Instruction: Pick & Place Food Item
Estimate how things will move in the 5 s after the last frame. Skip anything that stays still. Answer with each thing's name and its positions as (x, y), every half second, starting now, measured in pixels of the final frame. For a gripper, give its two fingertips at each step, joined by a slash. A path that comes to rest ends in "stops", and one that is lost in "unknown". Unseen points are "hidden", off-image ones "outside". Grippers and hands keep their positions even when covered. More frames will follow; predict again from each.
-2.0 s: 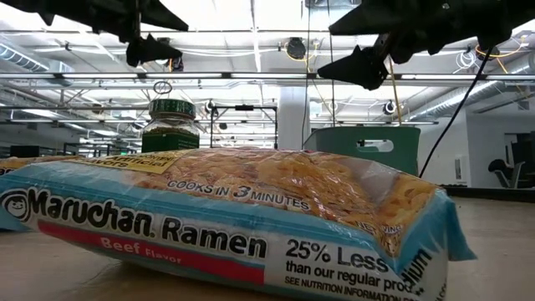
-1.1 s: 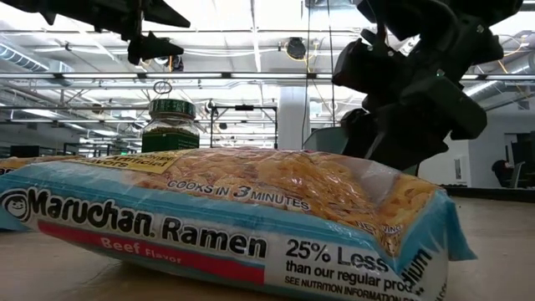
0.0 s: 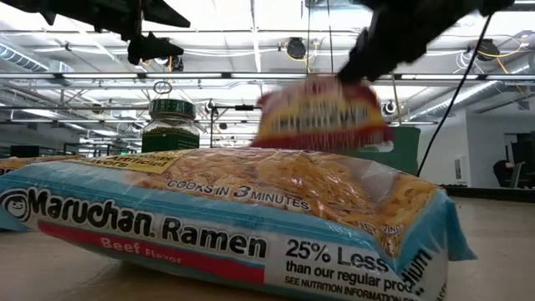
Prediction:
red and yellow ramen packet: (322, 115) (332, 37) (363, 113) (369, 154) hidden hidden hidden hidden hidden hidden hidden
taco mix pouch: hidden hidden hidden hidden hidden hidden hidden hidden hidden (530, 180) (498, 125)
robot's right gripper: (337, 74)/(337, 74) (356, 16)/(356, 16) (372, 87)/(372, 87) (373, 127)/(373, 127) (366, 120)/(366, 117) (368, 45)/(361, 52) outside/(439, 3) outside/(480, 92) outside/(525, 143) outside/(531, 146) (529, 69)/(526, 69)

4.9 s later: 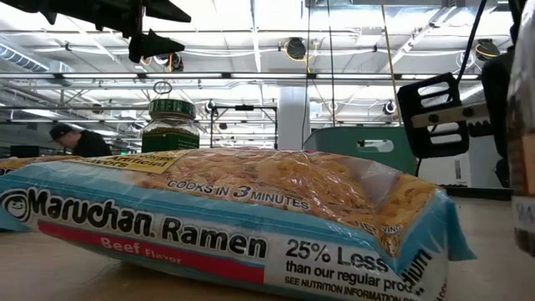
taco mix pouch: (527, 142) (382, 57) (306, 37) (297, 56) (298, 55) (299, 57) (298, 56) (243, 48) (213, 109) (213, 126) (214, 143)
robot's left gripper: (187, 47)/(192, 20) (187, 46)/(192, 19) (188, 57)/(198, 33) (233, 54)/(238, 20) (275, 27)/outside (288, 34)/(292, 13) (286, 17)/(286, 17) (237, 19)/(237, 19) (211, 85)/(211, 85) (203, 101)/(203, 101) (209, 120)/(209, 120)
robot's right gripper: outside outside (315, 66)/(315, 66) (316, 74)/(316, 74) (316, 74)/(316, 74) (316, 74)/(316, 74) (316, 73)/(316, 74) stops

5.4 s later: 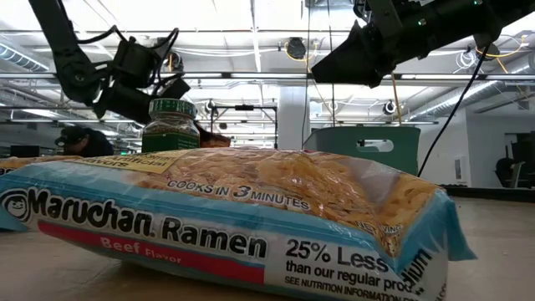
green spice jar: (171, 156) (171, 156) (171, 156) (171, 156) (171, 156) (171, 156) (171, 156) (169, 155) (187, 121) (223, 78) (241, 93)
robot's left gripper: (212, 136)/(212, 136) (211, 140)/(211, 140) (207, 143)/(212, 143) (209, 118)/(218, 115) (216, 46)/(211, 25) (207, 39)/(193, 14) (198, 93)/(164, 71) (197, 125)/(163, 118) (193, 117)/(175, 109) (243, 38)/(245, 28) (241, 80)/(247, 76)

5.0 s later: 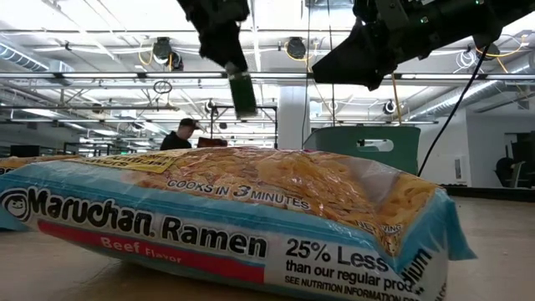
green spice jar: (242, 89) (238, 148) (236, 158) (236, 162) stops
robot's left gripper: (242, 77)/(247, 72) (239, 137)/(246, 135) (239, 151)/(247, 150) (238, 150)/(245, 151) (234, 138)/(243, 140) (223, 99)/(229, 92) (126, 56)/(120, 35) (7, 66)/outside outside outside outside
robot's right gripper: (316, 70)/(318, 78) (316, 71)/(318, 79) (317, 73)/(319, 80) (317, 73)/(319, 81) (317, 73)/(319, 80) (318, 74)/(320, 82) (318, 74)/(320, 82) (317, 73)/(319, 80) (308, 42)/(310, 50) stops

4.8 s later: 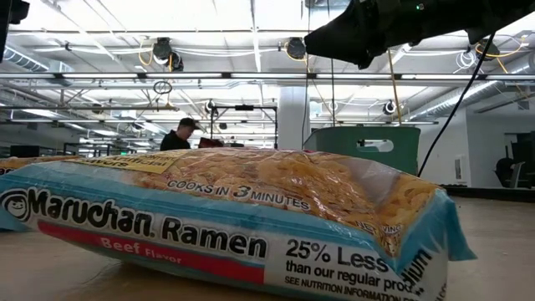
red spice jar: hidden hidden hidden hidden hidden hidden hidden hidden (48, 92) (214, 31) (249, 73)
robot's left gripper: outside outside outside outside outside outside outside outside (37, 48)/(44, 23) (207, 13)/outside (242, 65)/(251, 56)
robot's right gripper: (308, 42)/(310, 50) (308, 42)/(310, 50) (308, 42)/(310, 50) (308, 42)/(310, 50) (308, 42)/(310, 50) (308, 42)/(310, 50) (308, 42)/(310, 50) (308, 42)/(310, 50) (308, 41)/(310, 49) (320, 39)/(321, 48) (331, 45)/(331, 55)

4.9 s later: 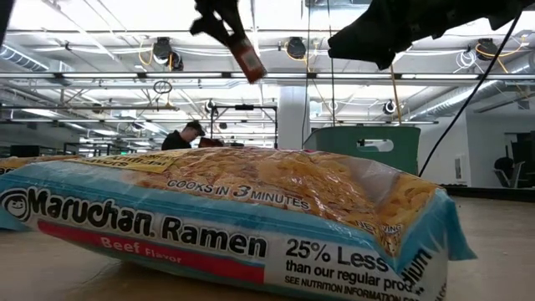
red spice jar: (247, 58) (258, 136) hidden hidden hidden hidden hidden (263, 164) stops
robot's left gripper: (236, 50)/(245, 40) (252, 123)/(261, 120) (255, 151)/(263, 150) (256, 153)/(265, 153) (259, 152)/(271, 152) (260, 152)/(269, 153) (258, 137)/(269, 137) (266, 52)/(272, 35) outside outside outside
robot's right gripper: (331, 44)/(331, 54) (331, 46)/(331, 55) (331, 47)/(332, 56) (332, 48)/(332, 57) (332, 49)/(332, 58) (332, 50)/(333, 58) (333, 52)/(333, 61) (335, 57)/(335, 64) (334, 55)/(335, 63) (333, 51)/(334, 61) (332, 48)/(333, 58)

